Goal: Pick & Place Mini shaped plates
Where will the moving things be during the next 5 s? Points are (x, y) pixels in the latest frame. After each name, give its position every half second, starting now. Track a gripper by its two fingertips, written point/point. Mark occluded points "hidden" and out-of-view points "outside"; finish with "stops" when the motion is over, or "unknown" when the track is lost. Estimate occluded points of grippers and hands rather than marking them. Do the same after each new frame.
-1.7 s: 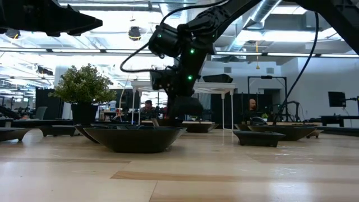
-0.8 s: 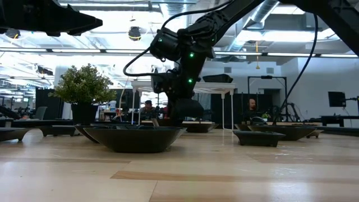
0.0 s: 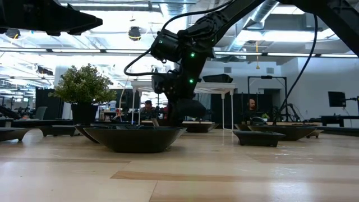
black rectangular mini plate: (170, 126) (168, 123) (166, 120) (166, 116) (172, 105) (193, 68) (213, 30) (213, 57) (216, 74) (217, 77) (217, 78)
robot's left gripper: (101, 32)/(95, 31) (101, 32)/(95, 31) (101, 32)/(95, 31) (101, 32)/(95, 31) (106, 39)/(102, 37) (119, 60)/(117, 57) (135, 70)/(133, 67) (138, 74)/(136, 72) stops
robot's right gripper: (171, 124)/(169, 120) (171, 124)/(170, 122) (170, 119)/(170, 119) (163, 110)/(163, 110) (175, 100)/(175, 100) (200, 56)/(200, 56) (215, 11)/(215, 11) (207, 51)/(207, 51) (214, 73)/(214, 73) (212, 70)/(212, 70) (215, 68)/(215, 66)

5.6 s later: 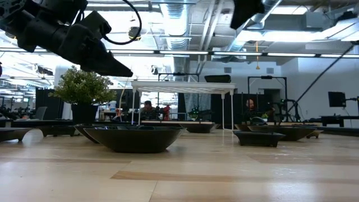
robot's left gripper: (133, 85)/(130, 84) (133, 85)/(130, 83) (133, 83)/(130, 81) (132, 81)/(128, 79) (123, 73)/(111, 68) (133, 86)/(134, 85) (132, 91)/(133, 89) stops
robot's right gripper: (231, 28)/(234, 29) (232, 47)/(234, 50) (229, 51)/(231, 55) (259, 58)/(251, 64) (266, 56)/(257, 64) (245, 85)/(246, 87) (247, 100)/(252, 102) (255, 109)/(260, 110) (258, 124)/(264, 123) (259, 124)/(264, 124) (261, 133)/(267, 132)

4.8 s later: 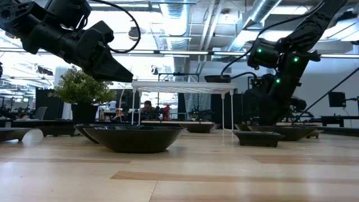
black round mini plate: (254, 129) (254, 125) (250, 129) (245, 110) (237, 90) (222, 65) (207, 41) (193, 47) (187, 71) (189, 78) (190, 79)
robot's right gripper: (260, 128)/(265, 128) (260, 130)/(262, 130) (258, 125)/(258, 125) (253, 112)/(253, 112) (249, 87)/(249, 87) (233, 68)/(233, 68) (221, 30)/(221, 30) (202, 44)/(202, 44) (196, 67)/(196, 67) (196, 75)/(196, 75) (197, 75)/(197, 75)

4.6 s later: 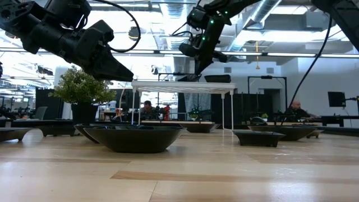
robot's right gripper: (196, 75)/(196, 75) (197, 76)/(197, 76) (196, 76)/(197, 76) (197, 69)/(198, 70) (211, 26)/(211, 26) (256, 56)/(256, 56) (285, 96)/(285, 96) (258, 96)/(258, 95) (257, 122)/(256, 119) (263, 110)/(260, 110) (258, 111)/(257, 112)

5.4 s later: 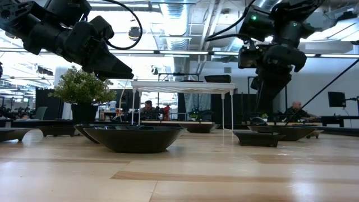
black round mini plate: (282, 133) (282, 133) (282, 133) (282, 133) (282, 133) (282, 133) (282, 133) (282, 133) (278, 134) (260, 113) (239, 70)
robot's right gripper: (259, 109)/(257, 111) (268, 118)/(264, 120) (268, 118)/(265, 120) (268, 118)/(265, 120) (266, 123)/(264, 125) (273, 138)/(270, 138) (266, 132)/(263, 133) (266, 133)/(264, 133) (267, 131)/(267, 131) (257, 115)/(257, 115) (237, 68)/(237, 68)

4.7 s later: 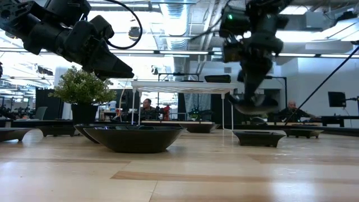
black round mini plate: (253, 104) (229, 48) (204, 45) (187, 52) (185, 66) (189, 70) (190, 70) (191, 76) (191, 81) stops
robot's left gripper: (134, 87)/(132, 83) (134, 87)/(132, 83) (134, 86)/(132, 82) (135, 85)/(133, 82) (136, 82)/(134, 79) stops
robot's right gripper: (247, 100)/(247, 100) (227, 46)/(227, 46) (208, 41)/(208, 41) (192, 48)/(192, 48) (187, 61)/(187, 61) (191, 65)/(191, 65) (191, 65)/(191, 65) (192, 66)/(192, 65) (193, 66)/(193, 65) (206, 48)/(206, 48) (229, 28)/(229, 30)

